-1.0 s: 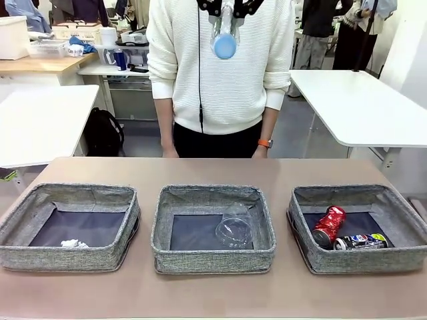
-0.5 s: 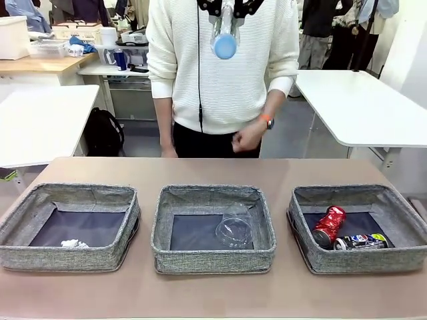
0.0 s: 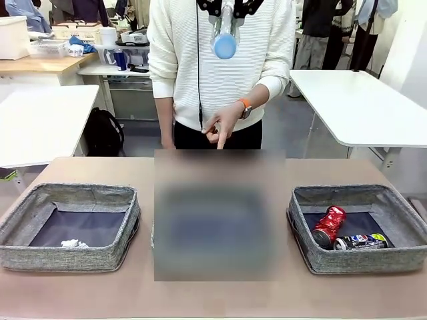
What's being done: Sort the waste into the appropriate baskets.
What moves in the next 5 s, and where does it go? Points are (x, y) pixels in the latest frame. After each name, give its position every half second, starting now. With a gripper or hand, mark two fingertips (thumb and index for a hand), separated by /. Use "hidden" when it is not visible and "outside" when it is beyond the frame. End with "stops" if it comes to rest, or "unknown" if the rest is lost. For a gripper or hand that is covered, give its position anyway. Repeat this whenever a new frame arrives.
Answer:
clear plastic bottle with blue cap: (225, 29) (224, 32) (223, 35) (214, 96) (204, 157) (194, 219) (196, 222) (199, 225) stops
human hand on the left: (177, 164)/(171, 175) (178, 165)/(172, 175) (178, 166)/(172, 176) (178, 166)/(172, 176) (177, 166)/(171, 176) (177, 165)/(171, 175) (176, 166)/(170, 176) (176, 166)/(170, 176) (171, 166)/(165, 176) (164, 166)/(159, 176) (165, 166)/(160, 176)
human hand on the right: (203, 132)/(219, 153) (202, 132)/(217, 155) (202, 133)/(216, 157) outside outside outside outside outside outside (238, 165)/(244, 175) (239, 165)/(245, 175)
robot's right gripper: (230, 43)/(219, 42) (230, 43)/(219, 42) (226, 50)/(215, 49) (191, 150)/(181, 149) (195, 219)/(187, 218) (197, 218)/(189, 217) (203, 217)/(185, 215) (214, 214)/(178, 208) (213, 199)/(176, 186) (249, 157)/(221, 114) (306, 156)/(301, 106)

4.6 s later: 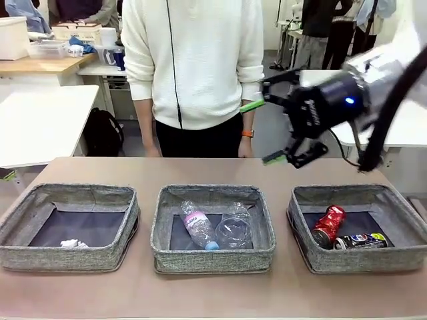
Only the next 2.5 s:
human hand on the left: (162, 166)/(157, 176) (165, 166)/(161, 176) (169, 166)/(164, 176) (174, 167)/(168, 177) (177, 167)/(171, 177) (177, 167)/(171, 177)
human hand on the right: (238, 165)/(244, 175) (239, 165)/(245, 175) (241, 165)/(247, 175) (246, 166)/(251, 176) stops
robot's right gripper: (259, 160)/(236, 114) (319, 154)/(316, 105) (378, 189)/(369, 148) (375, 191)/(364, 150) stops

